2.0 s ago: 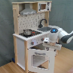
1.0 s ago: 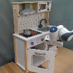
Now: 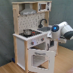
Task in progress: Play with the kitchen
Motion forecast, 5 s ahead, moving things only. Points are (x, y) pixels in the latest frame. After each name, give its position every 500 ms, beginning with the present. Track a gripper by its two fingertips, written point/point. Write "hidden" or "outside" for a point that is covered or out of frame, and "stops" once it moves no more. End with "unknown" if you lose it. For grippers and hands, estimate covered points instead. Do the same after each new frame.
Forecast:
gripper: (53, 41)/(60, 42) (54, 38)/(61, 40) (55, 35)/(62, 37) (54, 32)/(61, 34) (52, 30)/(59, 32) (51, 29)/(58, 31) (50, 28)/(56, 30) (49, 28)/(55, 30) (49, 29)/(55, 30) (50, 29)/(56, 30) (53, 31)/(58, 30)

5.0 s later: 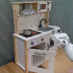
gripper: (53, 31)/(58, 30) (56, 33)/(60, 32) (57, 36)/(61, 34) (57, 38)/(61, 36) (54, 38)/(58, 35) (51, 38)/(53, 36) (48, 40)/(50, 38) (47, 42)/(48, 40) (45, 44)/(46, 43) (44, 46)/(44, 46) (43, 48)/(42, 49)

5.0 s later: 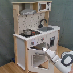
white oven door with window: (41, 62) (41, 62) (41, 62) (41, 62) (41, 62) (41, 62) (41, 62) (41, 61) (41, 60) (40, 59) (39, 57)
gripper: (43, 48)/(42, 49) (42, 49)/(41, 51) (42, 50)/(41, 54) (42, 52)/(41, 57) (42, 54)/(42, 59) (43, 56)/(44, 62) (45, 56)/(45, 63) (47, 56)/(48, 62) (49, 54)/(50, 60) (50, 49)/(51, 55) (49, 47)/(49, 52)

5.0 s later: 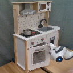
white oven door with window: (39, 57) (38, 57) (37, 56) (37, 56) stops
gripper: (49, 47)/(49, 52) (47, 46)/(47, 51) (44, 45)/(44, 51) (42, 45)/(43, 50) (41, 44)/(42, 50) (40, 43)/(42, 48) (40, 41)/(42, 46) (40, 39)/(43, 44) (40, 39)/(43, 43) (40, 39)/(43, 42) (39, 40)/(43, 41)

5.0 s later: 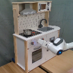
gripper: (39, 40)/(43, 41) (38, 40)/(43, 41) (37, 42)/(42, 41) (35, 44)/(40, 42) (33, 44)/(37, 42) (31, 44)/(35, 42) (30, 45)/(35, 42) (32, 44)/(32, 44) (29, 45)/(34, 43) (30, 44)/(33, 43) (32, 44)/(32, 44)

